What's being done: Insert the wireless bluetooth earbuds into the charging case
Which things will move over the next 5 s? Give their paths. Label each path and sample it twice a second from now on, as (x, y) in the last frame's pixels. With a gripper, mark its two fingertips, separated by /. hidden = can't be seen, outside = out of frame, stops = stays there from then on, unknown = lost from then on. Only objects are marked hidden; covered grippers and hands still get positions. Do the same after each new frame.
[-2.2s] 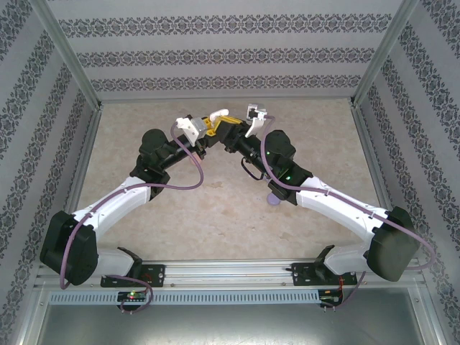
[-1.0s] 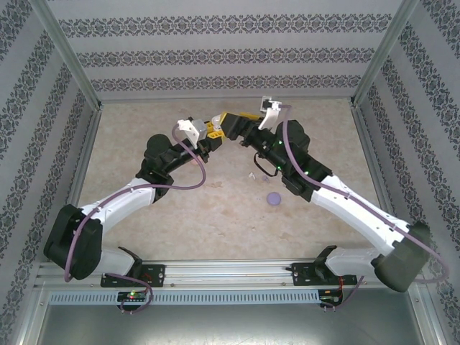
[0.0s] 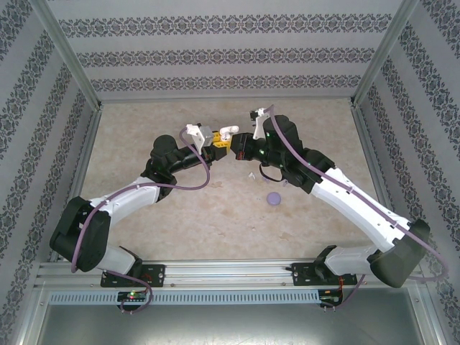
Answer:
robot's right gripper: (231, 141)/(231, 141) (227, 138)/(227, 138) (228, 135)/(228, 135) (234, 131)/(235, 131) (232, 135)/(233, 135) (230, 140)/(230, 140) (238, 136)/(238, 136) (232, 147)/(232, 147) (231, 149)/(231, 149) (232, 140)/(233, 140) (245, 134)/(245, 134)

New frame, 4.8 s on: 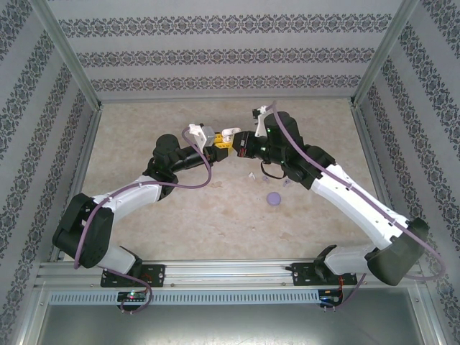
white charging case: (231, 134) (221, 134) (217, 131) stops
white earbud: (226, 138) (218, 137) (214, 135) stops
robot's left gripper: (231, 139)/(233, 143) (221, 137)/(224, 141) (214, 134)/(218, 137) stops
robot's right gripper: (233, 140)/(233, 140) (258, 148)/(269, 151) (246, 172)/(261, 169) (246, 179)/(258, 173) (247, 178)/(256, 173) (248, 177)/(255, 174) (250, 178)/(254, 176) (246, 173)/(250, 171) (242, 185)/(249, 182) stops

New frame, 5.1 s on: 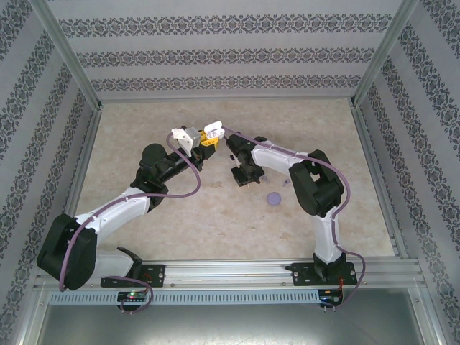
white charging case: (214, 130) (213, 129) (219, 132) (225, 132) stops
white earbud: (211, 134) (210, 133) (215, 136) (221, 136) stops
robot's left gripper: (214, 134)/(217, 137) (213, 132)/(216, 135) (218, 136)/(221, 140) (226, 136)/(228, 140) stops
robot's right gripper: (243, 183)/(248, 181) (248, 166)/(252, 164) (254, 127)/(260, 126) (240, 118)/(246, 116) (233, 123)/(239, 121) (232, 126)/(236, 125) (230, 128)/(234, 126) (227, 129)/(232, 127) (224, 133)/(231, 129) (226, 136)/(236, 131) (224, 142)/(237, 135)

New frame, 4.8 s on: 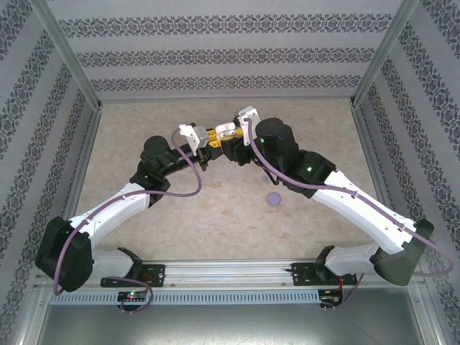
white charging case: (225, 130) (225, 130) (227, 132) (228, 136) (230, 140) (234, 150) (237, 162) (231, 164) stops
robot's left gripper: (226, 135)/(228, 139) (226, 134)/(228, 138) (226, 135)/(228, 139) (227, 138)/(229, 142) (231, 142)/(233, 146) (232, 145)/(234, 148) (236, 163)/(238, 164) (230, 165)/(232, 165) (225, 165)/(233, 164) (218, 138)/(227, 139) (207, 120)/(218, 122)
robot's right gripper: (224, 140)/(236, 134) (233, 135)/(249, 128) (236, 110)/(246, 108) (225, 113)/(225, 113) (238, 134)/(239, 134) (271, 138)/(274, 138) (271, 163)/(282, 166) (267, 172)/(285, 176) (266, 180)/(284, 182) (264, 191)/(283, 192) (255, 201)/(273, 200)

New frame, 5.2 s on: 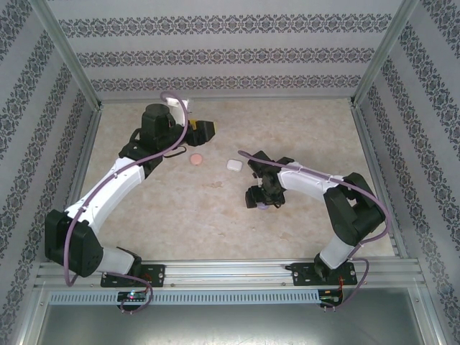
round purple charging case: (262, 203) (262, 203) (260, 203) (258, 202) (252, 164) (244, 142) (238, 138) stops
robot's left gripper: (200, 123)/(214, 125) (183, 121)/(205, 120) (178, 130)/(199, 125) (180, 137)/(199, 128) (199, 146)/(215, 146) (222, 147)/(232, 151) (230, 143)/(237, 146) (233, 141)/(238, 143) stops
robot's right gripper: (253, 205)/(271, 203) (252, 204)/(270, 202) (251, 205)/(267, 204) (253, 203)/(263, 203) (246, 156)/(255, 160) (242, 134)/(248, 142) (235, 133)/(241, 142) (233, 133)/(239, 142) (233, 134)/(239, 143) (232, 130)/(239, 143) (252, 124)/(262, 137)

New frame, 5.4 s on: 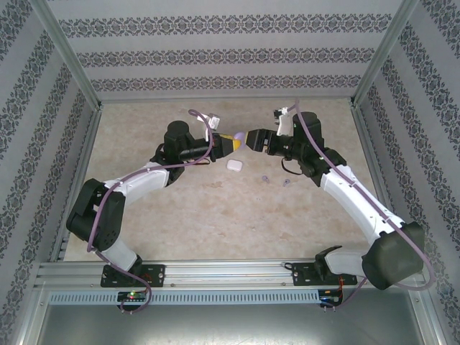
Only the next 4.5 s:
robot's right gripper: (246, 137)/(258, 139) (243, 143)/(253, 143) (256, 143)/(264, 145) (247, 139)/(255, 139) (245, 137)/(251, 138) (252, 140)/(258, 142) (248, 140)/(253, 141) (245, 138)/(249, 139) (245, 135)/(246, 136) (245, 134)/(246, 134)

